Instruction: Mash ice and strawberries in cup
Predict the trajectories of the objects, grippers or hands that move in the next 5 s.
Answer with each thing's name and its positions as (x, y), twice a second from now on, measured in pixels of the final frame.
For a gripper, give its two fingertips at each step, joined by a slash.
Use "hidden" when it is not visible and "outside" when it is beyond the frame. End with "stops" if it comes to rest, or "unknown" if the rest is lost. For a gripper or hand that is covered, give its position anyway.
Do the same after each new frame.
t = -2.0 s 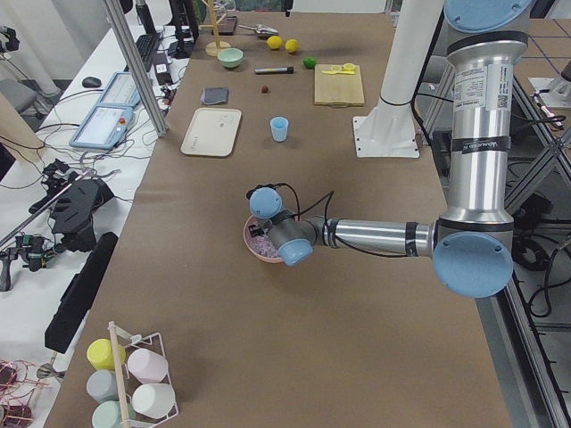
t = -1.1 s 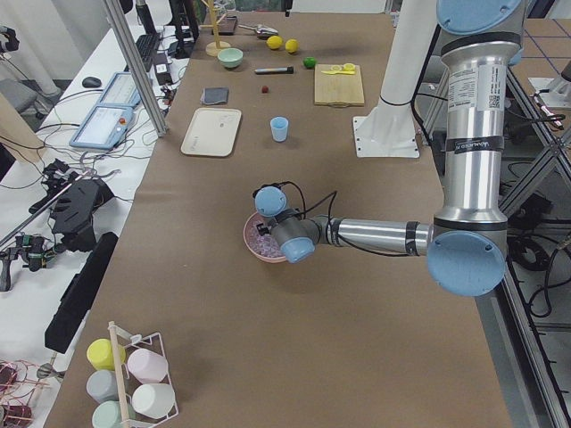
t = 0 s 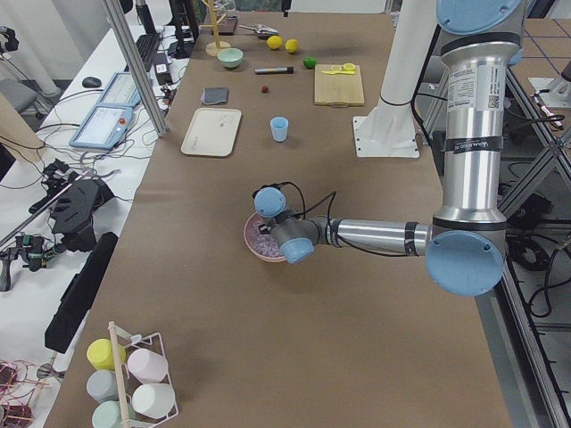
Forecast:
robot's left gripper: (278, 231)/(285, 228) (275, 230)/(282, 227) (261, 216)/(268, 214) (244, 185)/(250, 181) (244, 157)/(250, 153) (252, 143)/(258, 139) (261, 129)/(265, 125) (268, 113)/(272, 109) (273, 114)/(277, 111) (277, 118)/(281, 115) (277, 121)/(282, 117)

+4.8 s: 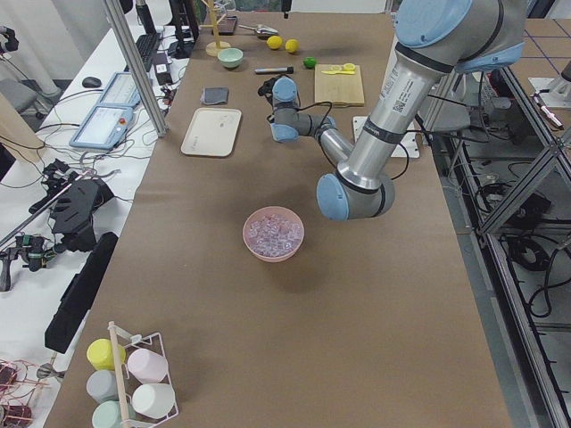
robot's left gripper: (277, 120)/(281, 116) (274, 123)/(286, 115) (266, 129)/(282, 117) (252, 142)/(270, 128) (245, 155)/(264, 141) (249, 171)/(269, 158) (254, 188)/(276, 175) (255, 197)/(277, 185) (252, 207)/(275, 195) (253, 216)/(275, 205) (259, 226)/(280, 214)

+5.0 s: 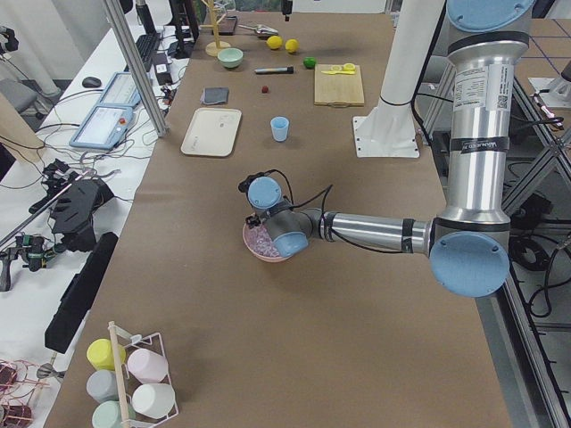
robot's left gripper: (259, 227)/(281, 214) (264, 234)/(286, 222) (267, 236)/(287, 224) (274, 236)/(286, 230) (275, 238)/(287, 231) (276, 237)/(288, 231) (275, 238)/(288, 231) (276, 237)/(288, 230) (276, 237)/(288, 230) (274, 242)/(286, 235) (271, 244)/(284, 237)

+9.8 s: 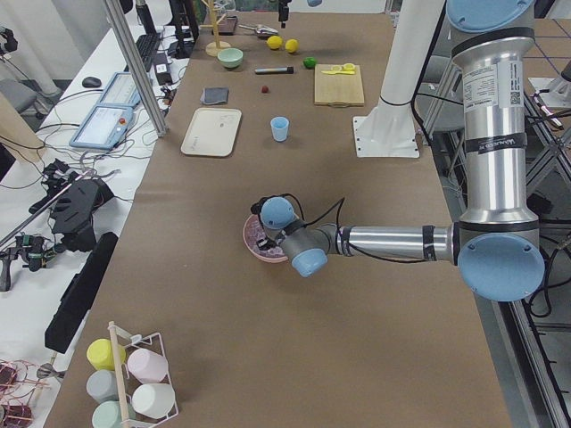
robot's left gripper: (271, 248)/(285, 242) (278, 239)/(278, 239) (278, 229)/(278, 229) (271, 237)/(286, 229) (269, 243)/(287, 233) (269, 245)/(287, 234) (265, 241)/(283, 230) (265, 234)/(283, 224) (269, 238)/(287, 229) (273, 239)/(290, 230) (278, 236)/(284, 233)

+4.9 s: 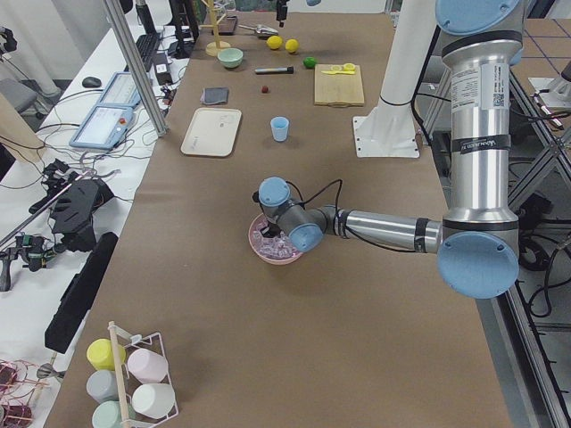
robot's left gripper: (278, 237)/(286, 233) (272, 233)/(278, 230) (253, 209)/(259, 206) (232, 154)/(237, 151) (234, 123)/(239, 119) (248, 118)/(252, 115) (267, 119)/(271, 116) (277, 123)/(280, 120) (273, 123)/(283, 114) (252, 117)/(267, 103) (221, 129)/(240, 114)
robot's right gripper: (280, 29)/(277, 23) (280, 29)/(277, 23) (280, 29)/(277, 24) (280, 29)/(277, 24) (279, 30)/(276, 24) (276, 29)/(273, 22) (274, 28)/(272, 22) (271, 29)/(269, 21) (270, 29)/(268, 21) (269, 27)/(267, 20) (266, 19)/(265, 13)

